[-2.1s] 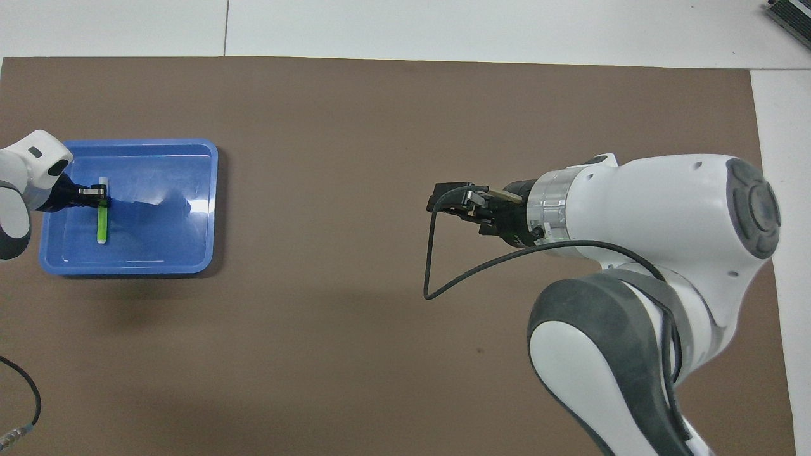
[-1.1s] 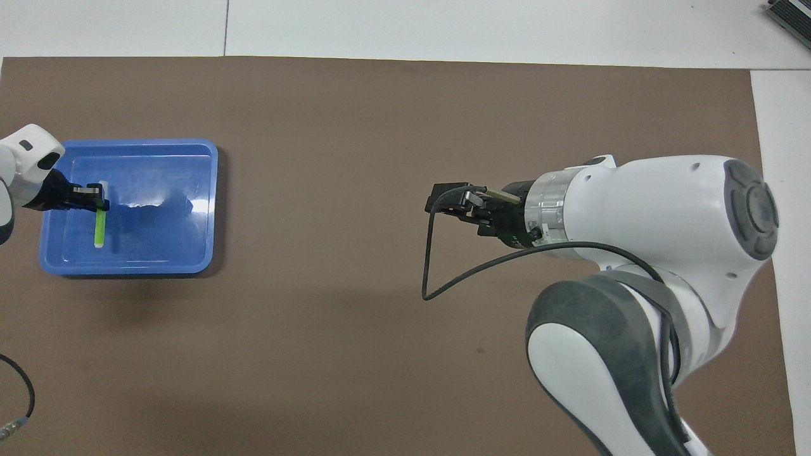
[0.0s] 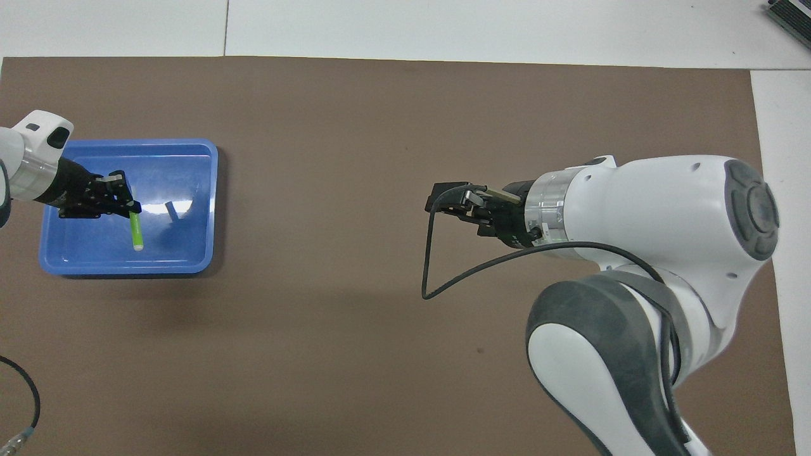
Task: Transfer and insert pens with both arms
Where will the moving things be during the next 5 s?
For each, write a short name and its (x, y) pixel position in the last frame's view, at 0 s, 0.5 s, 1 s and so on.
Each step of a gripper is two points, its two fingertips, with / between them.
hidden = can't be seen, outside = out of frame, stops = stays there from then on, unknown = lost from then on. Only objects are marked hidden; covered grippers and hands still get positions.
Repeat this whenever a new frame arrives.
green pen: (133, 219) (188, 213) (255, 203) (303, 197) (335, 196) (353, 200) (359, 202) (359, 202) (359, 201) (359, 201) (365, 202)
robot's left gripper: (136, 208)/(129, 211) (191, 204)/(185, 211) (259, 196)/(255, 205) (306, 191)/(303, 201) (332, 190)/(330, 201) (355, 194)/(353, 205) (356, 195)/(354, 205) (356, 195)/(354, 205) (356, 194)/(354, 205) (354, 193)/(352, 204) (348, 169)/(339, 217)
robot's right gripper: (479, 228)/(431, 206) (471, 232)/(425, 205) (452, 231)/(408, 199) (408, 234)/(363, 201) (386, 227)/(343, 195) (377, 224)/(334, 195) (386, 212)/(345, 189) (387, 207)/(351, 187) (375, 201)/(359, 192) stops

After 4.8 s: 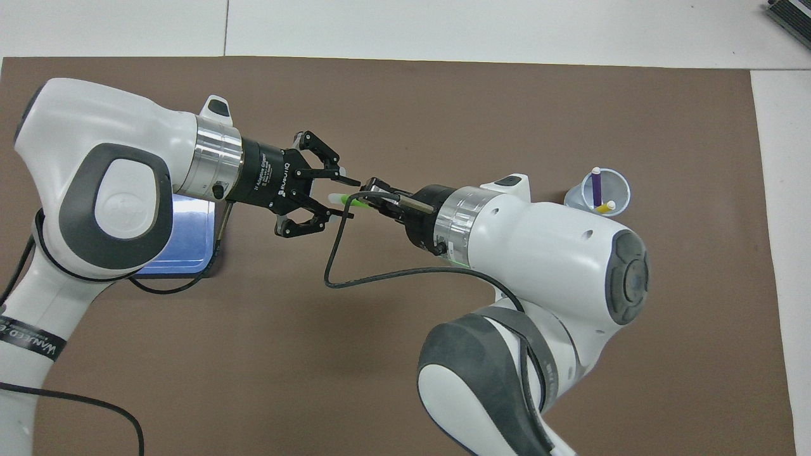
green pen: (359, 201) (386, 200) (468, 188) (553, 179) (598, 175) (624, 181) (617, 192) (610, 208) stops
robot's left gripper: (355, 184)/(349, 212) (318, 155)/(306, 216) (280, 157)/(258, 215) (229, 159)/(186, 200) (164, 165)/(108, 182) (110, 182)/(44, 194) (95, 196)/(25, 196) stops
robot's right gripper: (372, 199)/(362, 194) (401, 193)/(391, 190) (478, 180)/(468, 182) (563, 167)/(553, 173) (619, 159)/(610, 166) (632, 172)/(624, 179) (628, 182)/(620, 189) (643, 172)/(610, 199) (641, 167)/(596, 198) (669, 194)/(615, 218) (695, 223)/(634, 247)

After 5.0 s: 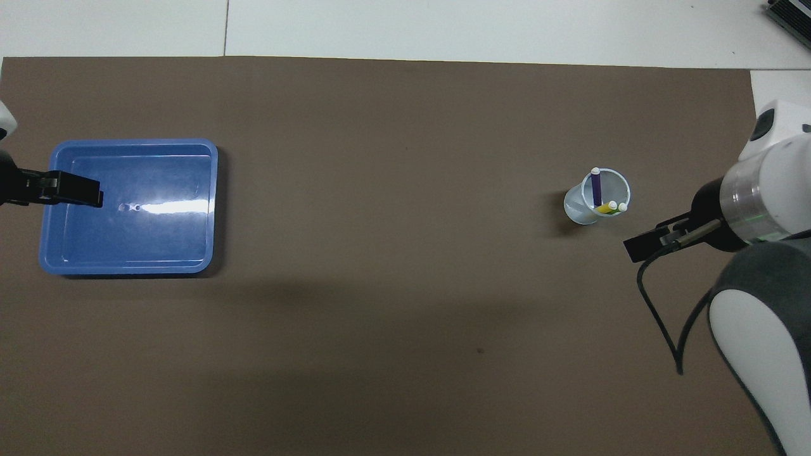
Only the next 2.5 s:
robot's right gripper: (695, 223)/(633, 247) (699, 225)/(635, 244) (697, 225)/(633, 243) (692, 214)/(629, 231) (693, 204)/(631, 220) (695, 204)/(632, 219)

